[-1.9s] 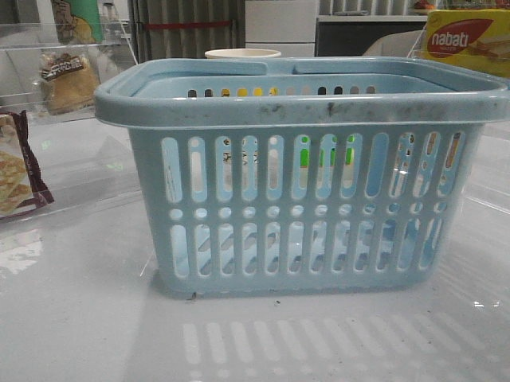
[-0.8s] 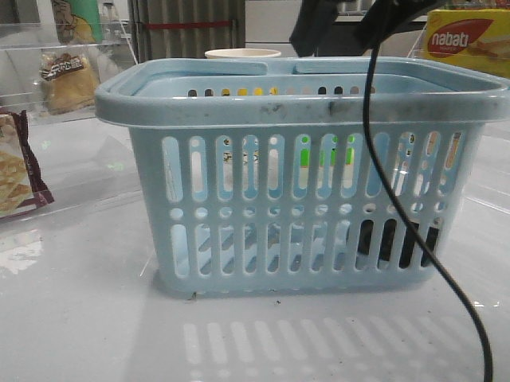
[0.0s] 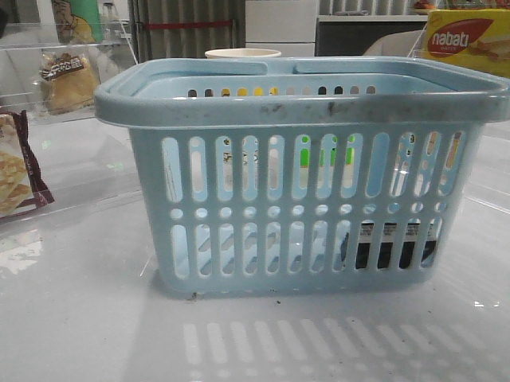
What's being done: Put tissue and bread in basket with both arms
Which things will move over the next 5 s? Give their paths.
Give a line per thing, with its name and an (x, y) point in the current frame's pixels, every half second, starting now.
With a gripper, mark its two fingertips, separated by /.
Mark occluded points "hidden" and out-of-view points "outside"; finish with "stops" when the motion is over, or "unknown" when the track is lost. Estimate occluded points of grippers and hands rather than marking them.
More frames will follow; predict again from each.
bread in clear wrapper: (69, 82) (69, 82) (69, 80) (68, 79) hidden hidden (257, 54) (250, 173) (249, 207) stops
left gripper: outside (57, 42)/(62, 29) (61, 59)/(74, 41) (65, 76)/(86, 53) outside outside (260, 44)/(269, 29) outside outside outside outside

